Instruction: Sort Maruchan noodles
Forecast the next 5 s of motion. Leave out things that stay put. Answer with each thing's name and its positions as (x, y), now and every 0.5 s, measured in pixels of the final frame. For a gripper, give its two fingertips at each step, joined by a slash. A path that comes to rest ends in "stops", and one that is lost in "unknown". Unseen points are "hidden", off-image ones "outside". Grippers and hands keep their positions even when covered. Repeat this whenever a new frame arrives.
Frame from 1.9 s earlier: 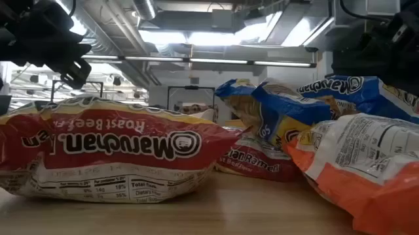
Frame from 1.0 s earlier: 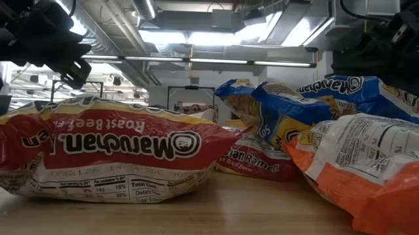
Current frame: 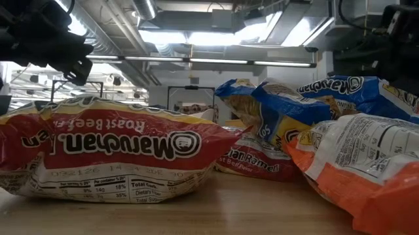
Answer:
robot's left gripper: (90, 50)/(83, 44) (96, 43)/(90, 35) (96, 22)/(90, 13) (98, 22)/(92, 13) (101, 26)/(96, 18) (104, 31)/(100, 23) (105, 34)/(100, 26) (105, 34)/(100, 26) (105, 35)/(101, 27) (111, 40)/(108, 33) (113, 44)/(111, 37)
robot's right gripper: (339, 54)/(335, 67) (331, 33)/(328, 45) (337, 79)/(342, 87) (347, 138)/(343, 136) (351, 135)/(342, 134) (339, 137)/(328, 134) (336, 140)/(334, 139) (349, 121)/(349, 121) (317, 89)/(314, 94) (323, 139)/(318, 137) (326, 152)/(324, 148)

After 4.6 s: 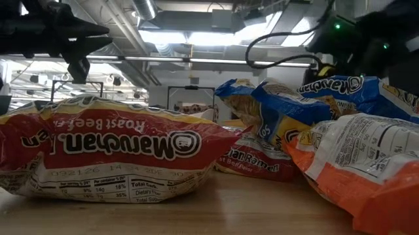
red ramen packet: hidden hidden hidden hidden (247, 69) (172, 78) (166, 106) hidden hidden hidden hidden
robot's left gripper: (111, 41)/(109, 34) (113, 44)/(111, 37) (113, 49)/(111, 42) (113, 49)/(111, 42) (113, 49)/(111, 42) (113, 50)/(111, 43) (115, 54)/(113, 48) (115, 57)/(115, 51) stops
robot's right gripper: (320, 143)/(317, 140) (326, 151)/(324, 149) (327, 147)/(327, 147) (302, 98)/(302, 99) (234, 50)/(234, 50) (168, 56)/(168, 56) (168, 86)/(168, 86) (170, 101)/(171, 101) (168, 63)/(177, 69) (266, 7)/(273, 16) (325, 6)/(353, 37)

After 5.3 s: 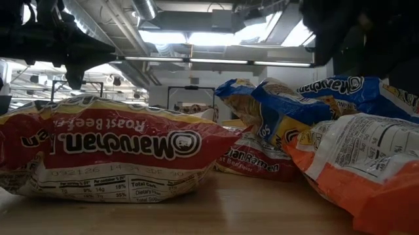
blue ramen packet: (361, 104) (353, 121) (344, 137) (307, 103) (278, 88) (270, 106) (274, 119) hidden hidden hidden hidden
blue ramen packet: (276, 114) (266, 120) (257, 127) stops
red ramen packet: (254, 155) (247, 156) (240, 157) stops
robot's left gripper: (115, 58)/(115, 52) (115, 58)/(114, 52) (115, 60)/(115, 55) (116, 62)/(115, 56) (116, 64)/(116, 59) (115, 66)/(116, 62) (115, 68)/(116, 63) (114, 69)/(115, 64) stops
robot's right gripper: (320, 60)/(362, 95) (351, 112)/(382, 132) (386, 143)/(388, 143) (333, 82)/(333, 82) (280, 72)/(280, 72) (278, 85)/(278, 85) (282, 101)/(282, 101) (276, 98)/(286, 103) (285, 64)/(294, 79) (357, 67)/(349, 83) (407, 108)/(375, 114)

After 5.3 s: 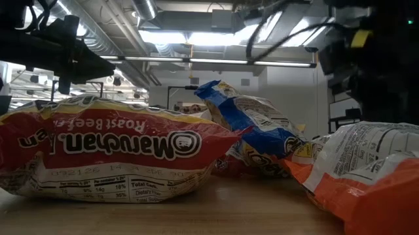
blue ramen packet: hidden hidden hidden (357, 145) (357, 145) (357, 146) (354, 145) (349, 143) (349, 143) (349, 143) (345, 144)
robot's right gripper: (417, 145)/(379, 137) (406, 156)/(390, 150) (389, 139)/(389, 139) (311, 90)/(311, 90) (332, 63)/(330, 69) (372, 142)/(372, 140) (374, 144)/(374, 143) (339, 109)/(339, 109) (322, 77)/(323, 82) (326, 78)/(341, 92) (328, 151)/(342, 152)

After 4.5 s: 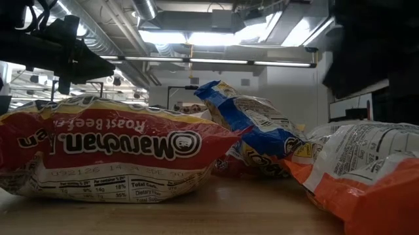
blue ramen packet: (349, 143) (345, 144) (342, 144) (343, 139) (323, 104) (286, 80) (272, 93) (274, 117) (275, 126) (275, 126) hidden
blue ramen packet: (254, 129) (254, 129) (254, 130) (253, 131) (252, 131) (252, 131) (252, 131) (252, 131) (252, 131) (252, 131) (260, 138)
robot's right gripper: (326, 78)/(341, 92) (328, 151)/(342, 152) (334, 153)/(335, 153) (330, 146)/(330, 146) (306, 93)/(306, 93) (271, 61)/(272, 61) (267, 79)/(267, 79) (261, 57)/(261, 57) outside (276, 25)/(238, 48) (278, 90)/(225, 104)

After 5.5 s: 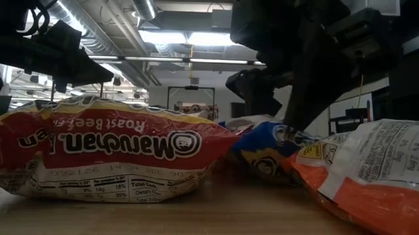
blue ramen packet: (274, 149) (274, 121) (274, 93) (274, 80) (273, 91) (268, 113) (267, 115) (259, 116) stops
robot's right gripper: (272, 142)/(244, 139) (254, 133)/(254, 133) (249, 74)/(249, 74) (262, 52)/(262, 52) (268, 74)/(268, 74) (261, 99)/(261, 99) (260, 103)/(255, 102) (249, 55)/(244, 58) outside/(305, 8) outside outside

